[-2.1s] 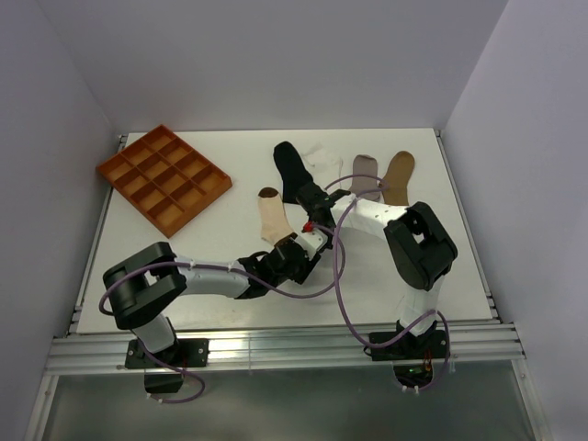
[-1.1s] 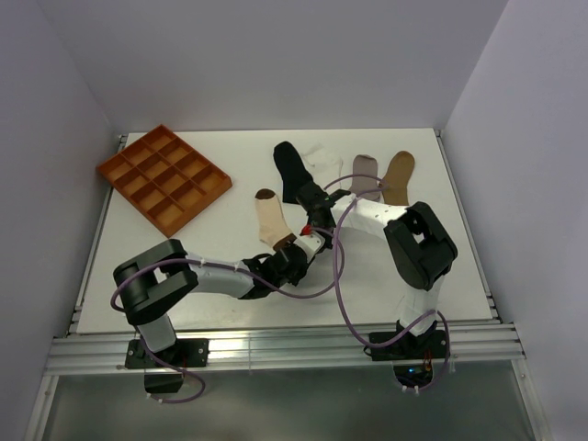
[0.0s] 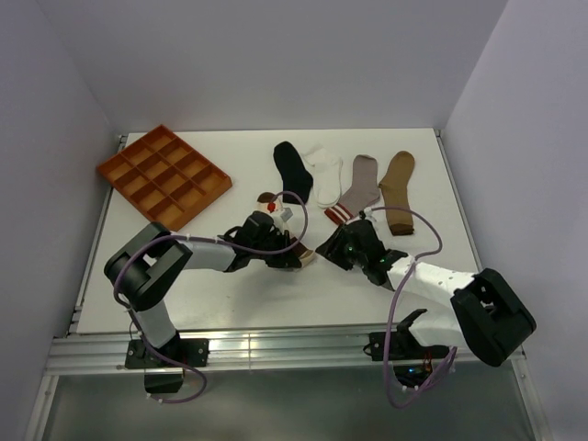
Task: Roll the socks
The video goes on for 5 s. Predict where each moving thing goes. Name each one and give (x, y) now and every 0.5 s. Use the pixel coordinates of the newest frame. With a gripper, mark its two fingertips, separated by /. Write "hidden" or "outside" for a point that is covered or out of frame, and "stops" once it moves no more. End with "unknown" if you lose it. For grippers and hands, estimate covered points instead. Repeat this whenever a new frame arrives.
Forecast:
robot's right gripper: (318, 249)/(327, 255) (311, 241)/(322, 247) (312, 250)/(322, 254) (312, 253)/(318, 256) (313, 255)/(313, 255) (309, 251)/(309, 251) (307, 251)/(307, 251) (305, 246)/(318, 251) (307, 252)/(316, 255) (312, 254)/(312, 254) (309, 255)/(309, 255)

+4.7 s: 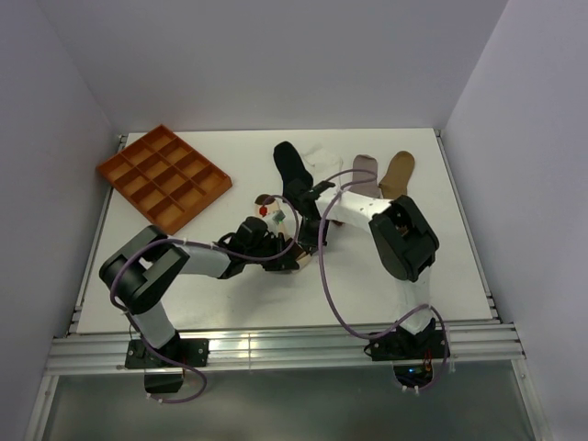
cream sock with brown toe: (278, 232) (277, 233) (277, 233) (277, 233) (277, 233) (278, 234) (279, 236) (281, 238) (284, 244) stops
robot's right gripper: (311, 254)/(311, 254) (309, 255)/(309, 255) (309, 256)/(309, 256) (309, 256)/(309, 256) (308, 256)/(308, 256) (307, 254)/(309, 255) (321, 239)/(326, 240) (317, 251)/(326, 248) (305, 253)/(323, 258) (306, 262)/(319, 269) (308, 263)/(312, 265)

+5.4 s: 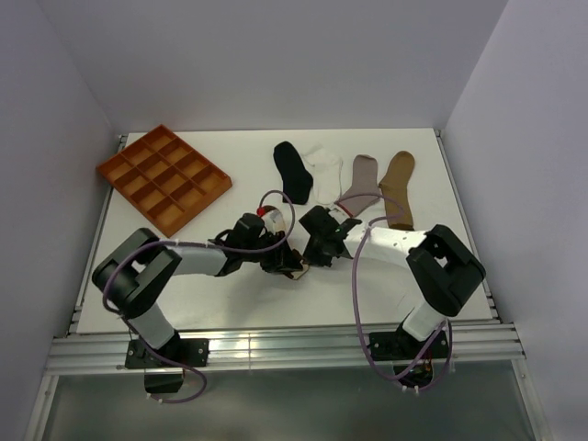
robot's left gripper: (295, 269)/(302, 268) (292, 263)/(304, 268) (293, 268)/(303, 273) (303, 267)/(303, 267) (310, 268)/(310, 268) (312, 263)/(312, 263) (301, 261)/(301, 261) (298, 261)/(298, 261) (298, 261)/(298, 261) (296, 261)/(297, 261) (291, 259)/(305, 260)
robot's right gripper: (308, 262)/(308, 262) (306, 262)/(306, 262) (306, 262)/(306, 262) (310, 260)/(310, 260) (315, 258)/(315, 258) (314, 250)/(323, 254) (316, 246)/(324, 250) (307, 251)/(316, 256) (303, 253)/(312, 258) (303, 254)/(306, 255) (301, 253)/(304, 254)

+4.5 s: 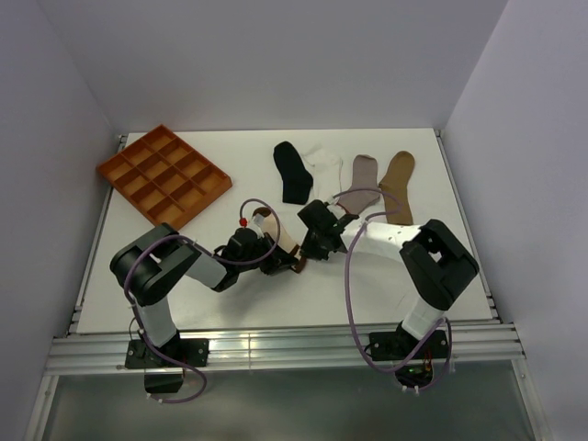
robot's left gripper: (297, 261)/(297, 261) (288, 260)/(302, 260) (292, 262)/(307, 270) (295, 259)/(308, 266) (297, 260)/(304, 264) (297, 258)/(309, 263) (301, 257)/(301, 257) (299, 254)/(299, 254) (298, 255)/(298, 255) (294, 257)/(294, 257) (293, 256)/(293, 256)
robot's right gripper: (304, 254)/(306, 255) (301, 253)/(304, 254) (301, 254)/(303, 255) (300, 254)/(303, 255) (301, 253)/(304, 254) (303, 251)/(306, 252) (304, 249)/(308, 251) (305, 240)/(316, 246) (301, 244)/(312, 249) (296, 245)/(307, 251) (300, 247)/(300, 248)

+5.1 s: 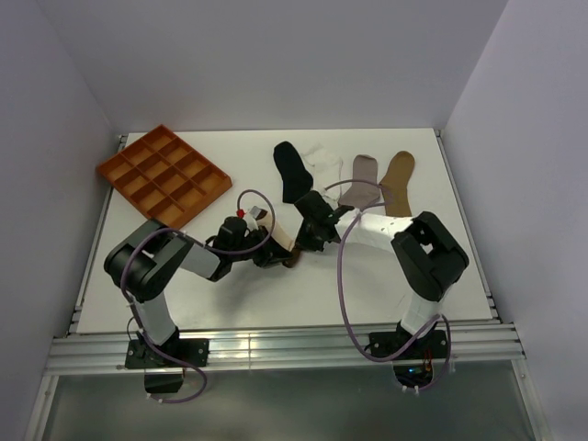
robot's left gripper: (290, 256)/(292, 255) (279, 256)/(295, 254) (285, 255)/(301, 260) (291, 252)/(306, 258) (297, 253)/(301, 254) (297, 252)/(300, 253) (294, 252)/(297, 251) (288, 254)/(290, 252) (288, 254)/(289, 253) (280, 255)/(288, 252) (280, 250)/(296, 252)
robot's right gripper: (300, 247)/(300, 247) (300, 248)/(300, 248) (300, 248)/(300, 248) (299, 248)/(300, 248) (301, 246)/(302, 247) (298, 244)/(307, 247) (297, 236)/(311, 243) (293, 239)/(306, 247) (293, 245)/(296, 247) stops

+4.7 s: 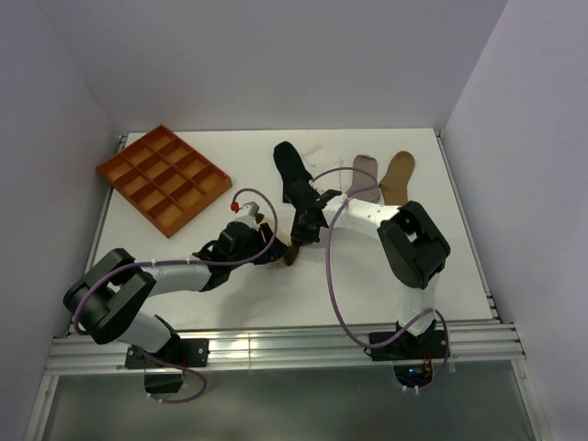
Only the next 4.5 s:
robot's left gripper: (277, 250)/(288, 248) (285, 249)/(301, 254) (289, 252)/(301, 257) (295, 254)/(296, 254) (292, 250)/(293, 250) (289, 253)/(289, 252) (288, 253)/(288, 253) (287, 254)/(288, 253) (277, 254)/(287, 250) (278, 249)/(294, 254)
robot's right gripper: (298, 244)/(299, 244) (297, 245)/(299, 245) (296, 245)/(299, 245) (298, 244)/(300, 244) (301, 230)/(313, 236) (296, 233)/(307, 239) (289, 237)/(300, 242) (289, 238)/(298, 242) (294, 240)/(294, 240) (294, 242)/(294, 242)

